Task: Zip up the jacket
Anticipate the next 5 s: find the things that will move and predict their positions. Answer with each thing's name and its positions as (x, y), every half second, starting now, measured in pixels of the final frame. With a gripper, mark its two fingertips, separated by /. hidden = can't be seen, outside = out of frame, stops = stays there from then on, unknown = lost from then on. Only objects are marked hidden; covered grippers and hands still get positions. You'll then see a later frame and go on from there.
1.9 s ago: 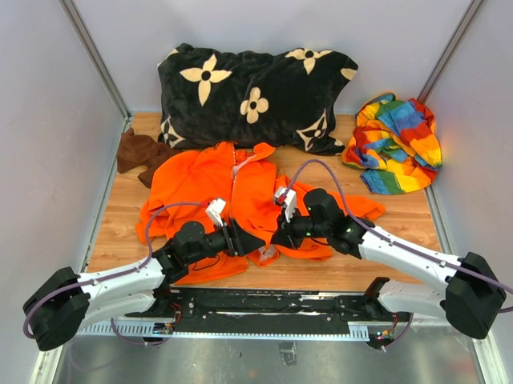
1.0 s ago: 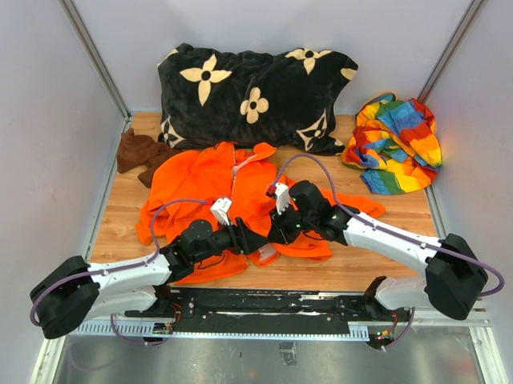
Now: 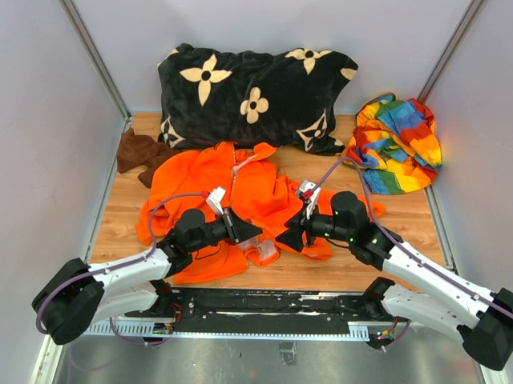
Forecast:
robot's left gripper: (261, 229)/(261, 229) (263, 233)/(263, 233) (264, 235)/(264, 235) (265, 236)/(265, 236) (258, 231)/(262, 232) (253, 233)/(261, 234) (237, 247)/(254, 243) (227, 265)/(243, 261) (229, 266)/(245, 264) (229, 268)/(245, 268) (236, 266)/(239, 266)
robot's right gripper: (276, 239)/(283, 226) (265, 249)/(271, 236) (261, 248)/(265, 234) (262, 246)/(263, 241) (266, 242)/(266, 241) (272, 231)/(273, 231) (276, 234)/(277, 233) (280, 233)/(280, 232) stops

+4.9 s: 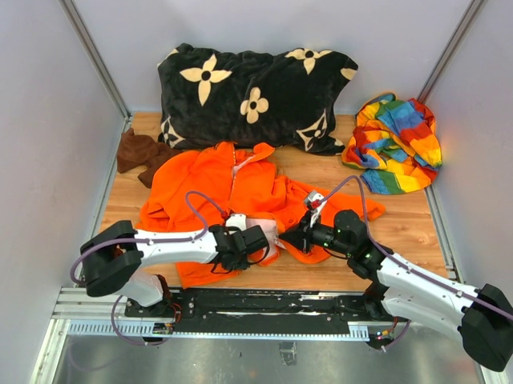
robot's left gripper: (235, 267)/(240, 267) (233, 263)/(235, 263) (244, 242)/(245, 242) (255, 225)/(256, 226) (259, 222)/(260, 223) (261, 220)/(262, 221) stops
robot's right gripper: (280, 235)/(281, 234) (282, 235)/(283, 235) (280, 235)/(280, 234) (280, 228)/(280, 228) (278, 227)/(278, 226) (276, 227)/(276, 226) (273, 228)/(274, 227) stops

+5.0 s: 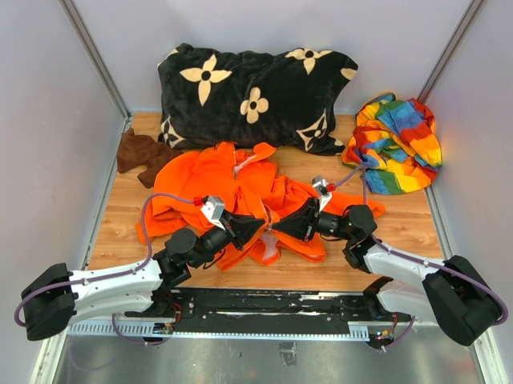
robot's left gripper: (264, 218)/(264, 219) (264, 220)/(265, 221) (264, 222)/(265, 223) (264, 226)/(265, 227) (262, 229)/(266, 231) (262, 226)/(266, 228) (263, 225)/(263, 225) (264, 229)/(264, 229) (268, 236)/(268, 236) stops
robot's right gripper: (273, 225)/(273, 224) (273, 225)/(273, 224) (272, 224)/(272, 223) (271, 222)/(271, 222) (270, 223)/(270, 222) (270, 223)/(270, 223) (269, 222)/(270, 222) (270, 224)/(271, 222) (284, 231)/(292, 216) (275, 259)/(283, 234) (275, 251)/(280, 229)

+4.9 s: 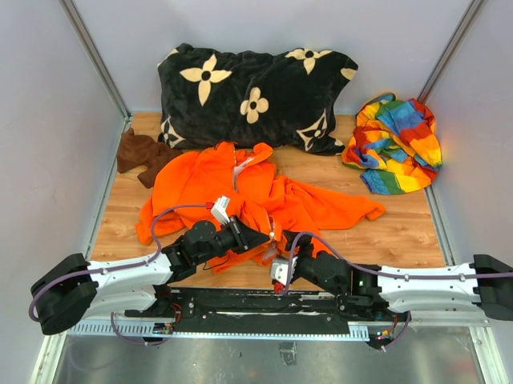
robot's left gripper: (268, 236)/(269, 236) (269, 237)/(269, 237) (269, 236)/(270, 236) (270, 236)/(270, 236) (270, 237)/(270, 237) (269, 241)/(270, 241) (263, 257)/(263, 257) (246, 259)/(248, 260) (248, 229)/(259, 231) (253, 220)/(265, 220) (255, 221)/(265, 221)
robot's right gripper: (277, 254)/(282, 231) (272, 246)/(276, 226) (272, 243)/(277, 227) (274, 243)/(276, 234) (274, 241)/(274, 238) (274, 234)/(275, 233) (273, 222)/(273, 221) (269, 217)/(270, 216) stops

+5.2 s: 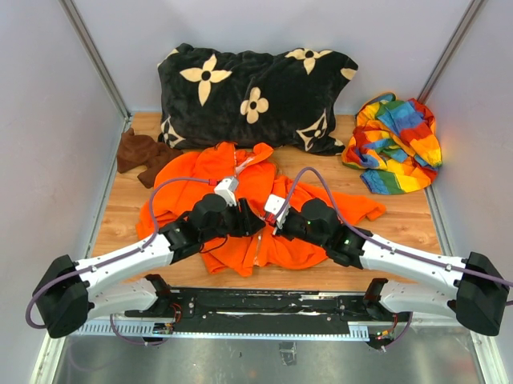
orange zip jacket: (240, 207) (240, 207) (240, 210) (244, 206) (248, 209) (249, 211) (251, 216) (253, 218) (261, 212) (258, 217) (258, 218)
robot's left gripper: (255, 222)/(264, 222) (260, 225)/(260, 225) (245, 235)/(245, 235) (230, 225)/(245, 226) (254, 185)/(276, 191) (269, 191)/(271, 192) (250, 210)/(251, 210) (240, 210)/(241, 210) (234, 177)/(235, 177) (226, 209)/(237, 209) (202, 195)/(227, 192)
robot's right gripper: (266, 218)/(266, 218) (267, 212)/(267, 211) (273, 167)/(274, 166) (282, 158)/(282, 158) (278, 173)/(279, 173) (280, 173)/(280, 172) (295, 156)/(296, 155) (314, 149)/(315, 149) (327, 149)/(328, 149) (329, 194)/(331, 193) (340, 206)/(371, 202)

